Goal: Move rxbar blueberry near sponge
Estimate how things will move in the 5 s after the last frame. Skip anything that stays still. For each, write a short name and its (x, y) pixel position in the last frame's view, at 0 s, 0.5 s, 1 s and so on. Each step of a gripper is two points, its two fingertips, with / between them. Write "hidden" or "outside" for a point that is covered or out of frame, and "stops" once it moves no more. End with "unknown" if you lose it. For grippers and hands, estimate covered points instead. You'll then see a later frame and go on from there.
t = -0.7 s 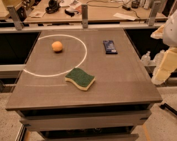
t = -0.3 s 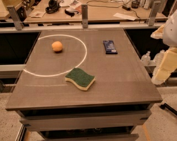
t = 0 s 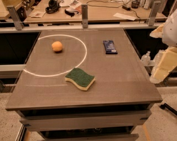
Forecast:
robot gripper with yellow fingers: (153, 81)/(151, 35) (149, 78)/(151, 34) (145, 75)/(151, 34) (140, 71)/(152, 33) (136, 67)/(152, 32) (128, 60)/(147, 29) (122, 54)/(145, 28) (117, 49)/(142, 27) (114, 46)/(141, 28) (109, 44)/(140, 30) (103, 44)/(137, 34)

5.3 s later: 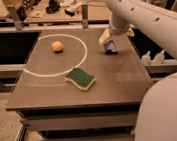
robot gripper with yellow fingers: (100, 44)/(133, 35) (99, 45)/(131, 38) (97, 45)/(128, 40) (97, 46)/(126, 43) (98, 48)/(124, 44) (99, 49)/(122, 46) (102, 48)/(118, 46) (104, 47)/(114, 46) (104, 48)/(114, 46) (104, 48)/(114, 46) (103, 49)/(114, 47)

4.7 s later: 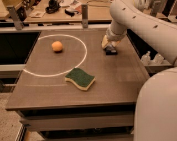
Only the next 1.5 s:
blue rxbar blueberry bar: (110, 48) (109, 50) (109, 52) (108, 53)
robot gripper with yellow fingers: (104, 48)/(114, 46) (103, 50)/(114, 47) (102, 52)/(113, 48) (101, 53)/(113, 49)

